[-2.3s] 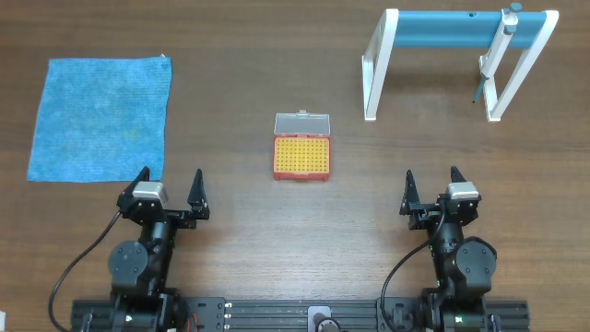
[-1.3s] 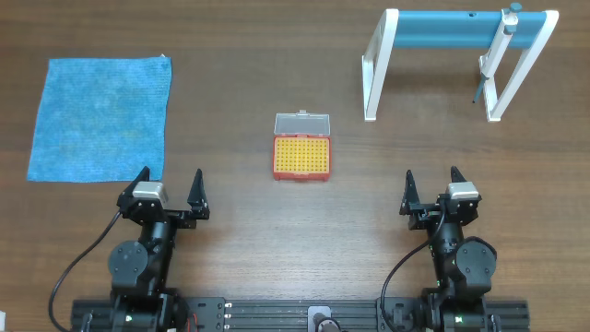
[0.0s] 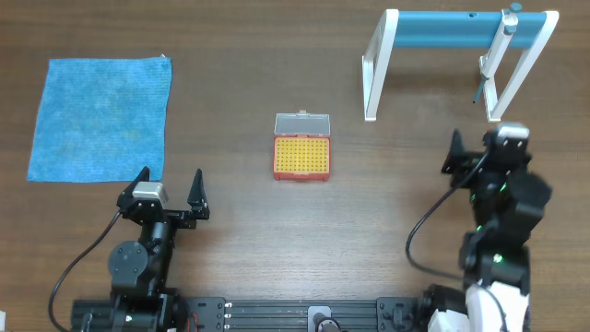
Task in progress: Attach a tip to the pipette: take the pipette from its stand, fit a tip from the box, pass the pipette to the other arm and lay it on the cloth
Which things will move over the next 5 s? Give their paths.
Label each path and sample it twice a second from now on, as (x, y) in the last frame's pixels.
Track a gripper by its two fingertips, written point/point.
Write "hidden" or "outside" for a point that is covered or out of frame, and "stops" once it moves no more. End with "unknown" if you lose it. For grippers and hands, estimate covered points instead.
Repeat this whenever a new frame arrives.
white and blue pipette: (497, 49) (497, 49) (497, 49) (497, 49) (497, 49) (498, 49) (509, 44) (408, 71) (308, 100) (289, 111) (289, 115)
right gripper: (456, 129)/(505, 125) (465, 101)/(512, 98) (474, 74)/(518, 70) (476, 57)/(518, 54) (478, 51)/(510, 49) (482, 51)/(506, 49) (490, 45)/(515, 43) (386, 76)/(402, 65) (289, 115)/(295, 99) (273, 127)/(278, 113) (274, 128)/(278, 115)

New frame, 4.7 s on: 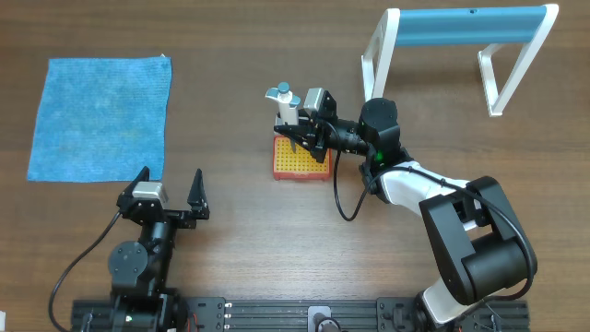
white and blue pipette: (289, 113) (288, 116) (288, 116) (286, 117) (286, 117) (288, 113) (274, 102) (237, 90) (239, 88) (249, 81) (253, 81)
yellow pipette tip: (295, 154) (295, 154) (295, 154) (295, 154) (295, 154) (295, 153) (285, 147) (257, 137) (258, 137) (260, 138) (262, 143)
left gripper: (147, 167)/(199, 169) (147, 167)/(199, 169) (147, 167)/(199, 169) (147, 167)/(199, 169) (147, 167)/(199, 169) (147, 167)/(199, 169) (147, 167)/(199, 169) (147, 167)/(199, 169) (147, 167)/(199, 169) (146, 161)/(199, 164) (154, 123)/(208, 139)
right gripper: (274, 128)/(278, 115) (274, 129)/(278, 116) (274, 131)/(278, 117) (272, 131)/(277, 118) (272, 131)/(277, 118) (273, 126)/(278, 112) (258, 116)/(263, 101) (222, 111)/(228, 94) (224, 109)/(229, 93) (232, 105)/(234, 87) (236, 108)/(237, 90)

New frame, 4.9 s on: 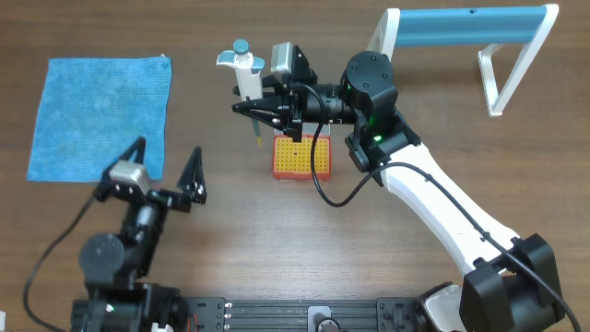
white and blue pipette: (249, 82) (269, 78) (249, 117) (241, 126) (238, 129) (239, 128) (232, 118) (191, 111) (129, 111) (107, 105) (118, 94)
yellow pipette tip: (259, 142) (276, 148) (269, 184) (262, 188) (256, 185) (255, 184) (250, 185) (205, 191) (136, 199) (106, 187) (118, 168)
left gripper: (142, 137)/(198, 147) (204, 67)/(247, 110) (232, 92)/(258, 148) (231, 99)/(253, 137) (235, 106)/(249, 128) (239, 109)/(249, 123) (229, 95)/(242, 106) (184, 88)/(198, 94) (120, 91)/(135, 92) (98, 87)/(113, 87) (110, 78)/(125, 78)
right gripper: (231, 108)/(233, 90) (253, 107)/(253, 90) (238, 148)/(234, 132) (231, 158)/(228, 139) (227, 159)/(225, 140) (228, 165)/(222, 127) (262, 136)/(259, 98) (346, 138)/(364, 118) (448, 177)/(499, 175) (473, 183)/(529, 191) (448, 180)/(494, 190)

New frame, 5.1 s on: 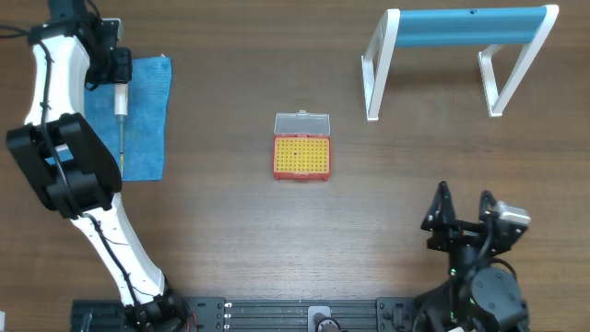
white and blue pipette: (121, 91) (128, 99) (129, 99) (127, 104) stops
left gripper: (113, 77)/(128, 76) (121, 83)/(136, 82) (122, 83)/(136, 82) (95, 79)/(147, 76) (64, 48)/(129, 48) (78, 115)/(164, 120) (57, 169)/(147, 171) (100, 134)/(171, 144) (123, 149)/(187, 158) (148, 162)/(202, 169) (153, 165)/(205, 171)
right gripper: (443, 181)/(487, 190) (415, 166)/(456, 174) (419, 166)/(460, 176) (417, 169)/(466, 174) stops

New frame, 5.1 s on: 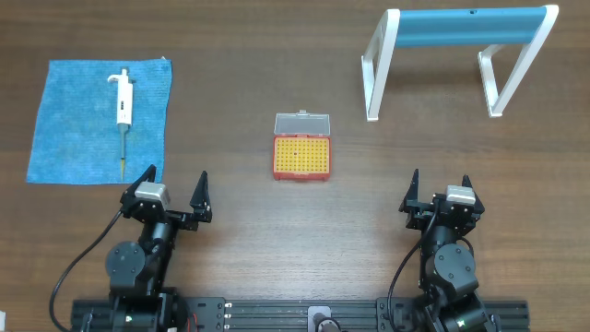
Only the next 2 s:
right gripper: (417, 169)/(466, 174) (430, 168)/(478, 172) stops

